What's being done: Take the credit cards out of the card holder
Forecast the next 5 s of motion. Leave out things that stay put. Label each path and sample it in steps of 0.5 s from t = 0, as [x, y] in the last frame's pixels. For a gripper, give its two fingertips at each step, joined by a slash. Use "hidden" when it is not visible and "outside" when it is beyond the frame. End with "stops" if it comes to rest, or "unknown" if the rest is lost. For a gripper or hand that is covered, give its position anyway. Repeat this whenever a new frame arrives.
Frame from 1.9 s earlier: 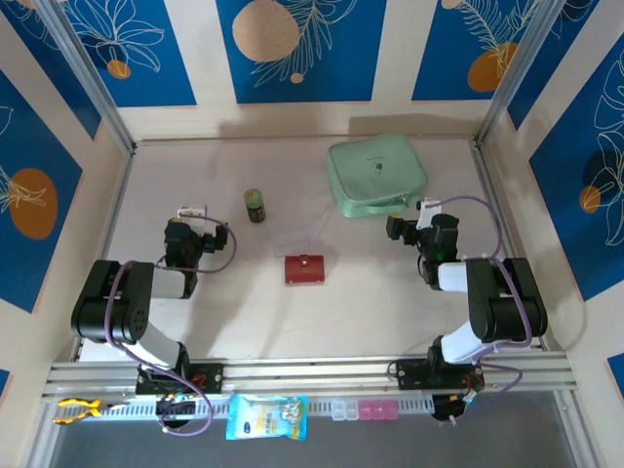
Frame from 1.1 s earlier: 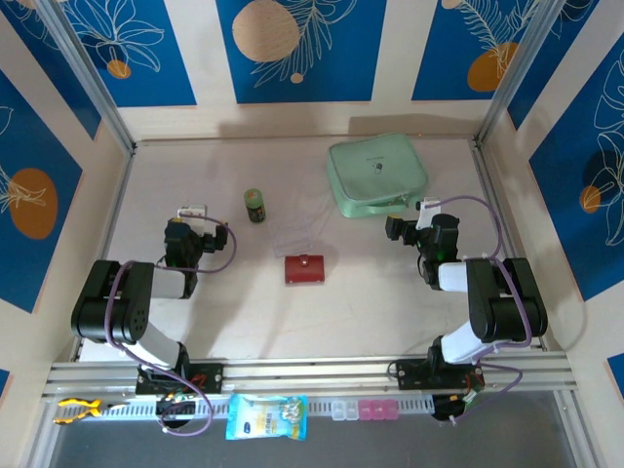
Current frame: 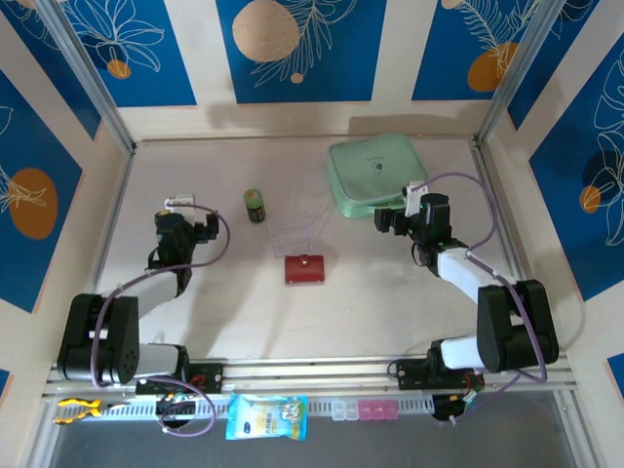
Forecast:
red card holder: [304, 269] [304, 269] [304, 269] [304, 269] [304, 269] [304, 274] [304, 281] [304, 289] [304, 293] stops
clear plastic card stand: [292, 240] [292, 240] [292, 240] [292, 240] [292, 240] [295, 243] [300, 248] [306, 253] [311, 247] [316, 234] [314, 237]
robot's left gripper: [173, 213]/[209, 212] [196, 216]/[227, 210] [228, 222]/[255, 216] [229, 232]/[257, 223] [228, 235]/[256, 225] [228, 235]/[255, 225] [228, 235]/[255, 225] [231, 235]/[258, 225] stops
robot's right gripper: [382, 210]/[414, 207] [367, 216]/[395, 216] [329, 217]/[347, 217] [308, 217]/[318, 217] [304, 215]/[311, 215] [305, 219]/[309, 219] [312, 221]/[314, 221] [330, 231]/[332, 231] [333, 234]/[334, 234] [333, 221]/[335, 221] [330, 224]/[337, 224]

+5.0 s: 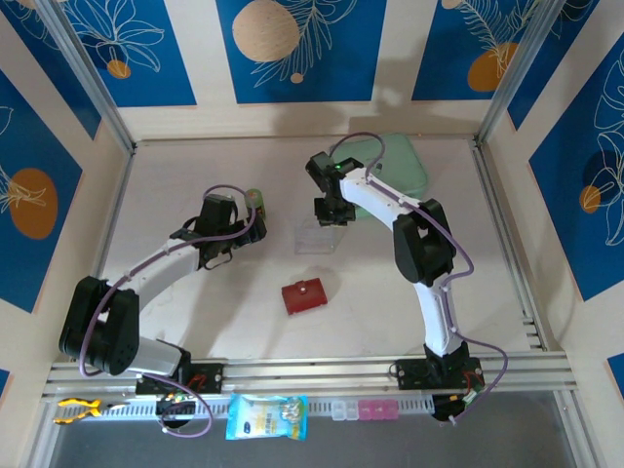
red card holder: [304, 295] [304, 295] [304, 298] [304, 301] [303, 304] [300, 309] [299, 311] [299, 311] [300, 311] [306, 299] [308, 292]
robot's left gripper: [232, 237]/[260, 228] [259, 242]/[280, 240] [271, 274]/[290, 276] [255, 277]/[274, 276] [251, 277]/[270, 275] [244, 281]/[265, 279] [242, 278]/[264, 274] [238, 280]/[261, 277] [223, 278]/[248, 273] [225, 283]/[255, 274] [252, 282]/[271, 273]
robot's right gripper: [330, 224]/[337, 224] [328, 228]/[340, 228] [307, 275]/[322, 273] [289, 279]/[309, 275] [292, 298]/[315, 292] [288, 320]/[318, 306] [282, 312]/[315, 298] [283, 310]/[313, 296] [289, 311]/[314, 299] [300, 295]/[325, 292] [295, 287]/[325, 286]

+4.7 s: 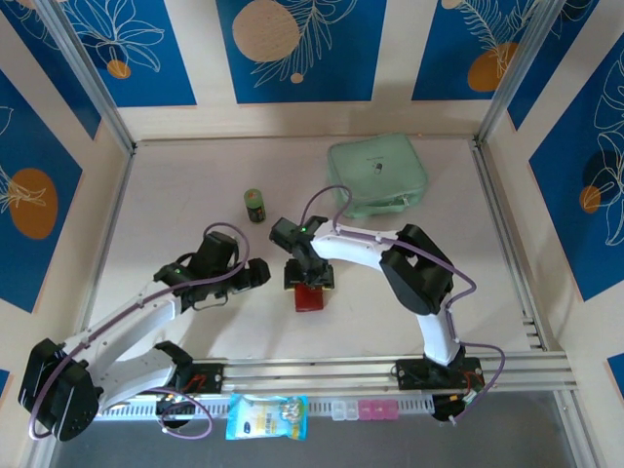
robot's left gripper: [237, 283]/[264, 273] [260, 283]/[277, 274] [286, 278]/[287, 277] [296, 281]/[296, 281] [293, 287]/[293, 287] [293, 288]/[293, 288] [293, 288]/[293, 288] [295, 286]/[295, 286] [301, 287]/[301, 287] stops
robot's right gripper: [298, 287]/[323, 286] [293, 278]/[324, 278] [310, 283]/[326, 284] [309, 288]/[322, 288] [307, 285]/[319, 284] [305, 287]/[319, 286] [308, 288]/[322, 286] [312, 292]/[326, 291] [314, 292]/[324, 291] [317, 291]/[323, 290] [320, 289]/[322, 289]

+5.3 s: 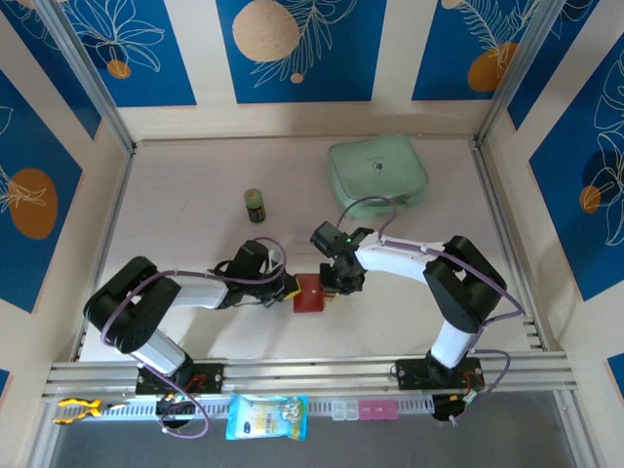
robot's left gripper: [299, 290]/[299, 290] [299, 289]/[299, 289] [300, 284]/[300, 284] [300, 283]/[300, 283] [288, 265]/[289, 264] [279, 262]/[281, 260] [282, 262]/[285, 261] [287, 276]/[288, 275] [285, 292]/[285, 292] stops
robot's right gripper: [332, 291]/[335, 291] [331, 287]/[344, 288] [327, 287]/[336, 288] [328, 290]/[332, 291] [334, 284]/[334, 284] [320, 275]/[320, 275] [309, 275]/[310, 275] [343, 281]/[343, 281] [352, 288]/[353, 288] [353, 289]/[359, 287] [349, 280]/[358, 278]

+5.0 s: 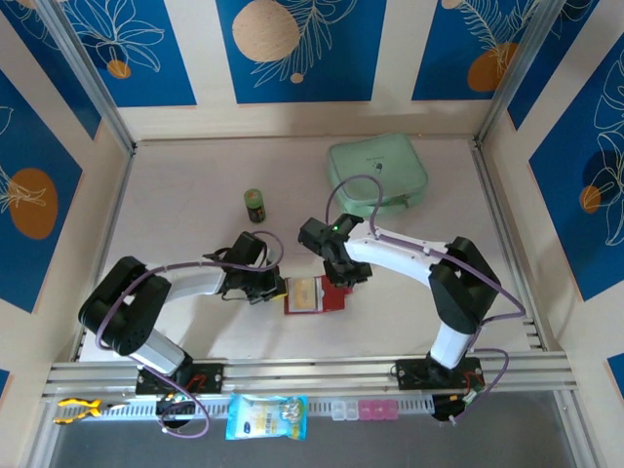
robot's right gripper: [350, 281]/[358, 278] [323, 280]/[330, 278] [328, 292]/[335, 291] [328, 293]/[335, 291] [333, 294]/[349, 291] [333, 296]/[360, 291] [332, 296]/[361, 294] [328, 289]/[352, 288] [311, 285]/[323, 287] [309, 293]/[318, 294] [308, 291]/[314, 293]

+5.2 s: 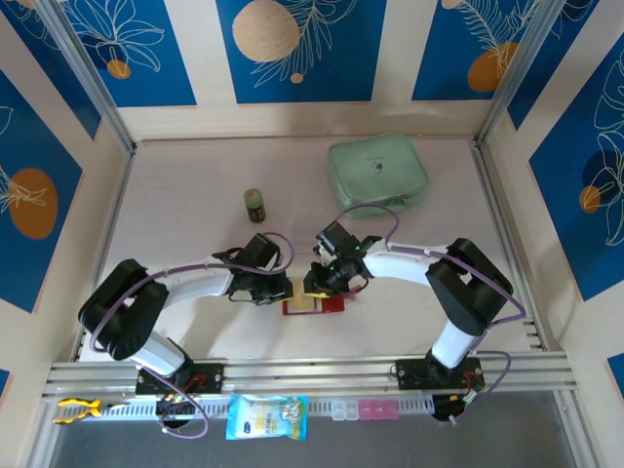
gold credit card: [302, 293] [304, 293] [307, 293] [307, 293] [307, 293] [307, 293] [307, 293] [307, 293] [313, 292] [324, 280] [325, 250]
robot's left gripper: [288, 298]/[290, 297] [288, 297]/[291, 297] [288, 297]/[290, 296] [293, 291]/[293, 291] [297, 294]/[297, 294] [295, 297]/[295, 297] [295, 297]/[295, 297] [296, 297]/[296, 297] [296, 296]/[296, 296] [296, 291]/[296, 291] [280, 286]/[282, 286]
robot's right gripper: [308, 292]/[314, 293] [311, 293]/[317, 294] [315, 290]/[321, 291] [318, 286]/[329, 288] [322, 285]/[327, 286] [320, 290]/[324, 291] [315, 290]/[319, 291] [316, 291]/[318, 292] [324, 289]/[325, 289] [332, 275]/[332, 275] [329, 239]/[329, 239]

